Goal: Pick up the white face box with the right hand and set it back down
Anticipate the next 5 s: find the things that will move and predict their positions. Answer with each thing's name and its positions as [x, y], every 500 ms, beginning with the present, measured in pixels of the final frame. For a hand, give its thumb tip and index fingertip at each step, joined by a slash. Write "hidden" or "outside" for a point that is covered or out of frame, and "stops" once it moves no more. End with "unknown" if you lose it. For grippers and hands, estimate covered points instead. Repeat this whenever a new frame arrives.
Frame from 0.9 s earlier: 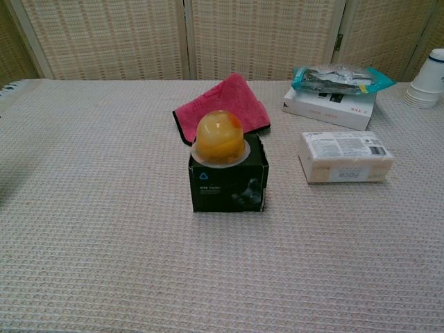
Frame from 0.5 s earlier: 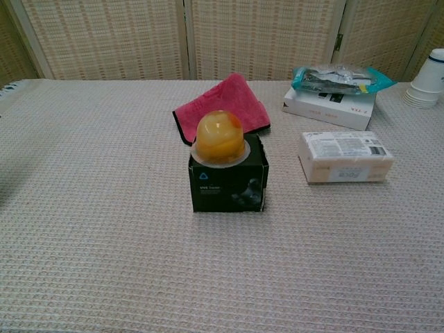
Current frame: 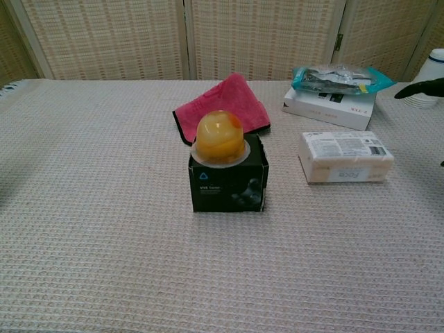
white and peach Face tissue pack: [345, 157] [345, 157] [345, 157] [348, 159] [345, 145] [352, 123] [366, 122] [365, 140] [372, 141] [374, 140] [376, 139]
right robot hand: [441, 164]/[395, 97] [370, 177]/[331, 120] [345, 179]/[309, 128] [335, 181]/[307, 136] [328, 160]/[315, 116] [340, 122]/[341, 83] [365, 111]/[369, 80] [368, 132]/[368, 96] [377, 138]/[378, 98] [381, 142]/[374, 96] [392, 132]/[375, 72]

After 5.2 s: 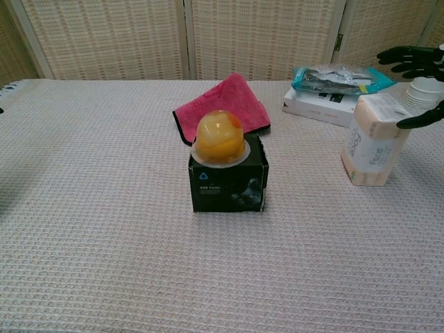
white and peach Face tissue pack: [376, 139] [376, 139] [376, 139] [376, 139] [376, 135] [365, 114] [355, 93] [335, 126] [339, 139] [343, 146] [343, 146]
right robot hand: [398, 125]/[377, 56] [408, 126]/[373, 65] [395, 133]/[361, 82] [387, 131]/[356, 92] [384, 125]/[361, 92] [378, 105]/[362, 71] [376, 86]/[374, 54] [357, 123]/[351, 92] [366, 150]/[353, 108] [378, 163]/[357, 105] [382, 157]/[357, 89]

